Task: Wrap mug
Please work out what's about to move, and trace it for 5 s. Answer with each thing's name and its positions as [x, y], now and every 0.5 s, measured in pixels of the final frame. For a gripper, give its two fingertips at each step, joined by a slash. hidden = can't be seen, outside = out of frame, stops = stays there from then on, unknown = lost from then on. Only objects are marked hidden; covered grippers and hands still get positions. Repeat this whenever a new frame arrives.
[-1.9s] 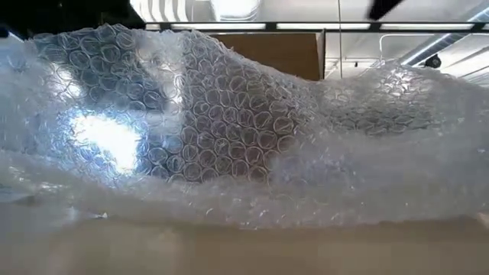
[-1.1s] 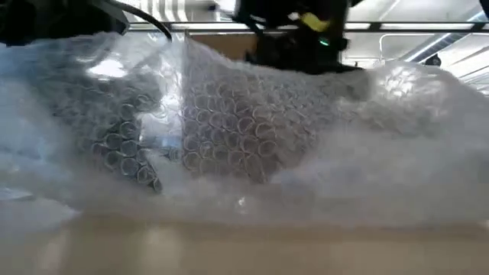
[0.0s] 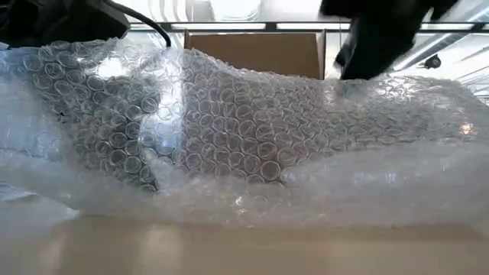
bubble wrap sheet: [243, 142] [242, 144] [239, 144] [233, 140] [233, 142] [233, 143] [233, 143] [233, 143] [245, 125] [251, 119] [252, 119]
patterned mug: hidden hidden hidden hidden hidden hidden hidden [423, 31] [306, 49] [315, 64] [314, 91]
right gripper: [338, 95]/[358, 103] [364, 132]/[390, 137] [401, 160]/[430, 164] [462, 160]/[485, 164] outside outside outside outside [341, 8]/[367, 28] [347, 20]/[371, 34] [341, 38]/[364, 47]

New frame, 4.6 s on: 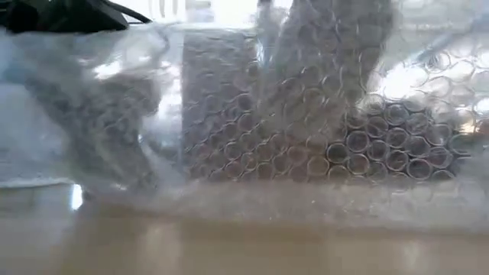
bubble wrap sheet: [252, 119] [252, 119] [252, 118] [252, 119] [254, 121] [256, 128] [273, 158] [262, 157] [256, 173] [260, 167] [287, 145]
patterned mug: [321, 67] [312, 97] [304, 127] [305, 131] stops
left gripper: [141, 187]/[156, 188] [141, 188]/[156, 189] [141, 189]/[156, 189] [141, 187]/[158, 186] [139, 162]/[170, 160] [139, 91]/[190, 87] [154, 64]/[219, 51] [174, 69]/[255, 44] stops
right gripper: [351, 23]/[374, 34] [338, 42]/[361, 50] [325, 61]/[348, 65] outside outside [432, 15]/[470, 21] outside [296, 39]/[317, 27] outside outside [443, 53]/[466, 42]

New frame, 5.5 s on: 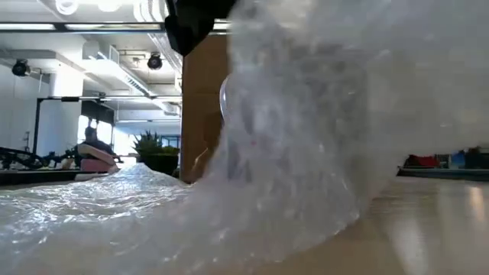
bubble wrap sheet: [283, 153] [287, 154] [280, 150] [274, 147] [269, 145] [267, 144] [270, 142] [273, 143] stops
patterned mug: [306, 133] [306, 133] [302, 133] [299, 133] [298, 133] [303, 132] [311, 130] [315, 127] [316, 126] [312, 124] [311, 121]
left gripper: [183, 56]/[241, 27] [190, 48]/[214, 21] [194, 73]/[235, 41] [199, 97]/[255, 61] [201, 114]/[264, 64] [209, 123]/[266, 59] [212, 101]/[267, 57] [207, 84]/[271, 52] [202, 84]/[277, 44] [205, 89]/[278, 42] [208, 94]/[274, 40]
right gripper: [336, 38]/[367, 34] [302, 19]/[329, 27] [310, 22]/[335, 27] [318, 25]/[341, 27] [321, 29]/[344, 29] [321, 31]/[344, 31] [330, 26]/[353, 26] [336, 21]/[359, 21] [340, 19]/[363, 19] [335, 19]/[358, 19] [350, 19]/[373, 18]

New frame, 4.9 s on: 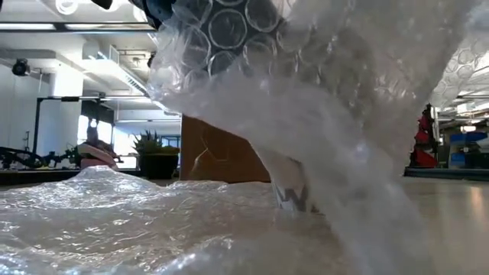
bubble wrap sheet: [271, 145] [283, 145] [267, 143] [251, 142] [242, 132] [241, 131] [241, 131] [241, 133] stops
patterned mug: [311, 124] [309, 112] [306, 108] [303, 104] [317, 109] [322, 111] [322, 111] [325, 111] [331, 111] [339, 114] [344, 116]
left gripper: [206, 92]/[275, 42] [212, 105]/[271, 34] [215, 106]/[268, 40] [217, 107]/[264, 45] [215, 98]/[270, 37] [211, 92]/[271, 37] [210, 89]/[271, 38] [207, 82]/[256, 41] [197, 74]/[240, 48] [213, 63]/[267, 40] [215, 76]/[278, 35]
right gripper: [329, 19]/[351, 19] [436, 19]/[458, 11] [390, 19]/[415, 11] [345, 19]/[372, 11] [348, 22]/[375, 15] [358, 23]/[387, 15] [359, 35]/[393, 24] [371, 38]/[400, 24] [377, 41]/[407, 23] [375, 39]/[406, 23] [374, 35]/[405, 20]

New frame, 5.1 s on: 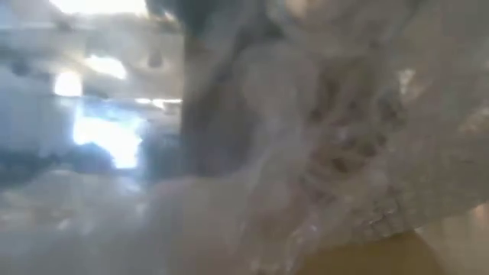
bubble wrap sheet: [243, 135] [244, 136] [244, 136] [244, 136] [244, 136] [246, 137] [264, 147] [295, 164] [291, 160] [255, 140] [245, 136]
patterned mug: [345, 116] [356, 119] [356, 119] [356, 120] [356, 121] [356, 121] [356, 121] [356, 121] [351, 121] [339, 123] [327, 126]
left gripper: [214, 80]/[279, 34] [233, 65]/[275, 34] [233, 65]/[275, 34] [217, 55]/[278, 12] [205, 62]/[264, 25] [205, 80]/[266, 38] [215, 98]/[288, 40] [215, 99]/[290, 45] [210, 95]/[285, 49] [188, 73]/[261, 62] [162, 78]/[244, 62]
right gripper: [374, 34]/[405, 19] outside outside [332, 19]/[359, 27] [332, 21]/[359, 29] [323, 20]/[353, 29] [304, 22]/[339, 32] [300, 34]/[333, 42] [322, 33]/[353, 44] [327, 25]/[361, 52] [335, 38]/[366, 53]

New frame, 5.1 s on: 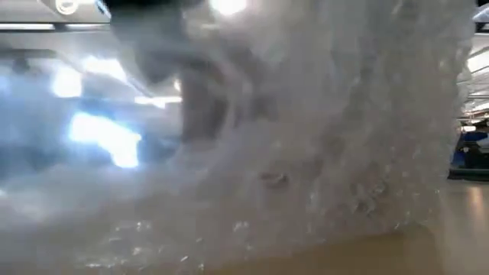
bubble wrap sheet: [244, 136] [248, 139] [279, 157] [279, 157] [244, 136] [244, 136] [244, 136] [239, 136] [233, 136] [235, 139] [237, 141]
patterned mug: [325, 126] [325, 126] [344, 128] [344, 128] [341, 128] stops
left gripper: [157, 80]/[241, 61] [199, 69]/[248, 50] [228, 83]/[286, 52] [225, 91]/[279, 59] [237, 60]/[297, 26] [232, 42]/[284, 18] [222, 36]/[272, 17] [220, 43]/[274, 24] [215, 48]/[271, 29] [218, 60]/[271, 39] [222, 73]/[271, 50]
right gripper: [336, 42]/[367, 53] [336, 42]/[367, 53] [344, 61]/[378, 65] [344, 61]/[378, 65] [365, 35]/[394, 37] [368, 28]/[396, 31] [355, 22]/[385, 22] [351, 19]/[382, 19] [351, 19]/[382, 19] outside outside

